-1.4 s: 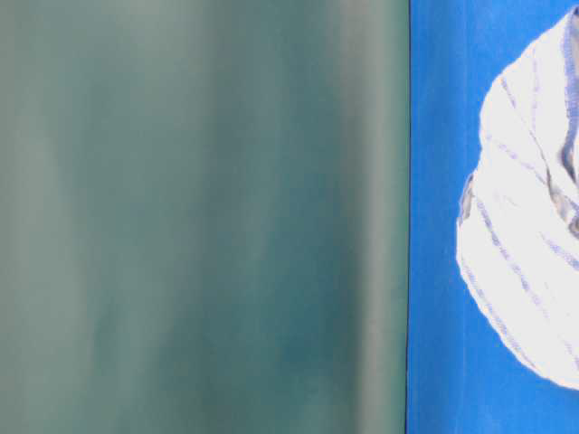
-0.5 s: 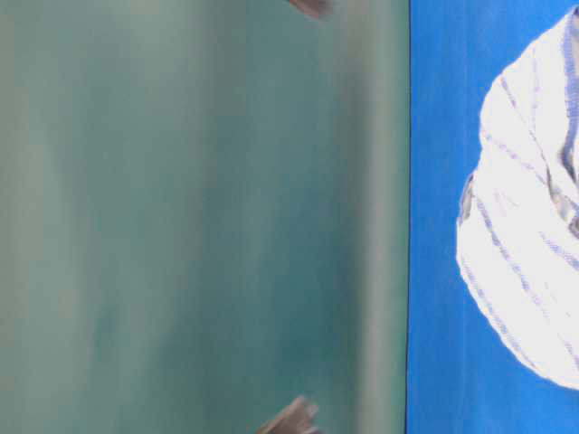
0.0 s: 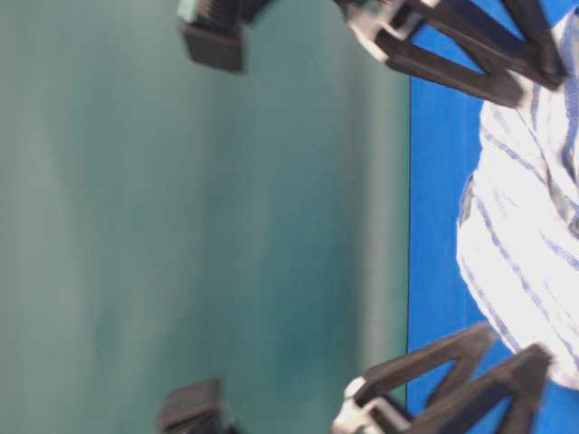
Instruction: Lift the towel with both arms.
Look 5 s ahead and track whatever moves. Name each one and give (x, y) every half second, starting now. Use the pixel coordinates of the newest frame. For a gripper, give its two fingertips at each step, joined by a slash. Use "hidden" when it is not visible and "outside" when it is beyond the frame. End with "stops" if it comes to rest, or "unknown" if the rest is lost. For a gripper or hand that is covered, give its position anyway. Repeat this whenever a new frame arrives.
white towel with blue stripes: (532, 215) (476, 226) (420, 237) (365, 248) (205, 231) (148, 230) (318, 231) (472, 233) (527, 235) stops
left gripper: (491, 330)/(546, 353) (416, 343)/(455, 359) (341, 355)/(363, 365) (266, 368)/(271, 371) outside outside outside (161, 371)/(172, 380) (301, 368)/(327, 383) (468, 366)/(506, 384) (539, 364)/(577, 373)
right gripper: (519, 99)/(561, 80) (434, 108)/(466, 93) (349, 117)/(370, 107) (264, 126)/(275, 120) outside outside outside (156, 129)/(166, 125) (295, 134)/(318, 128) (468, 147)/(500, 140) (545, 158)/(577, 155)

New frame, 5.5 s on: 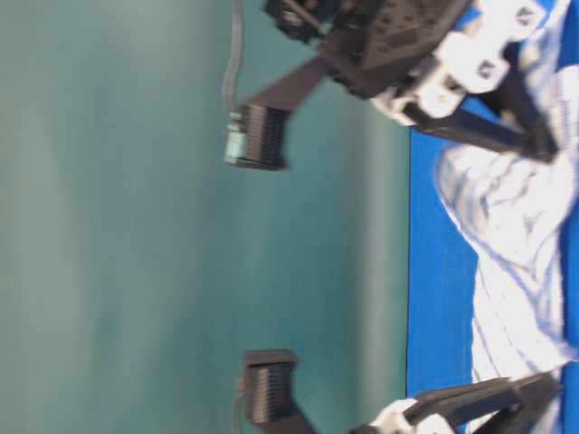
white towel with blue stripes: (516, 231) (313, 258) (113, 280) (28, 308) (126, 311) (295, 295) (465, 279) (500, 276) stops
left gripper: (548, 378)/(559, 385) (250, 381)/(258, 386) outside outside outside outside (203, 367)/(214, 375) (288, 380)/(310, 392) (395, 396)/(430, 412) (503, 413)/(550, 432) (524, 432)/(540, 431)
right gripper: (545, 158)/(555, 155) (265, 154)/(272, 149) outside outside outside outside (211, 151)/(221, 146) (294, 163)/(308, 160) (398, 179)/(417, 177) (503, 194)/(527, 195) (509, 193)/(519, 190)

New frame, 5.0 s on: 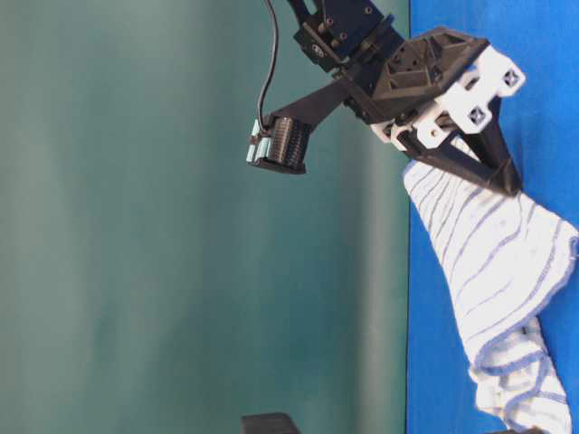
white towel with blue stripes: (498, 276) (448, 303) (337, 287) (225, 272) (113, 256) (257, 255) (408, 254) (502, 253) stops
left gripper: (525, 432)/(540, 431) (350, 416)/(358, 423) outside outside outside outside outside (190, 395)/(203, 404) (354, 411)/(362, 421) (450, 414)/(455, 424) outside
right gripper: (509, 193)/(518, 190) (356, 171)/(364, 166) outside outside outside outside outside (197, 96)/(216, 89) (389, 107)/(421, 97) (498, 117)/(531, 108) (515, 124)/(532, 119)

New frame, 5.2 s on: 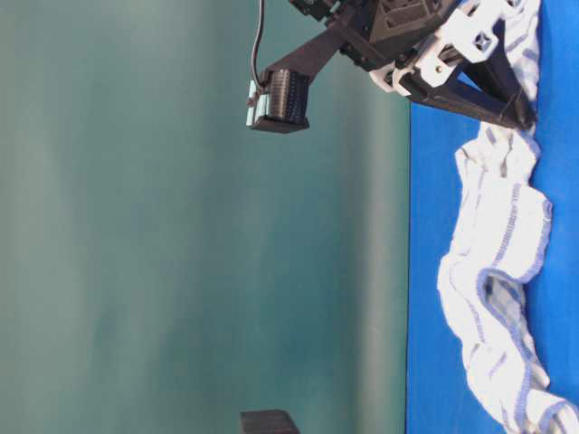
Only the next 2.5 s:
white towel with blue stripes: (501, 249) (442, 287) (234, 263) (102, 258) (100, 257) (440, 239)
right gripper: (523, 128)/(533, 123) (359, 125)/(367, 120) (98, 99)/(106, 93) outside outside outside

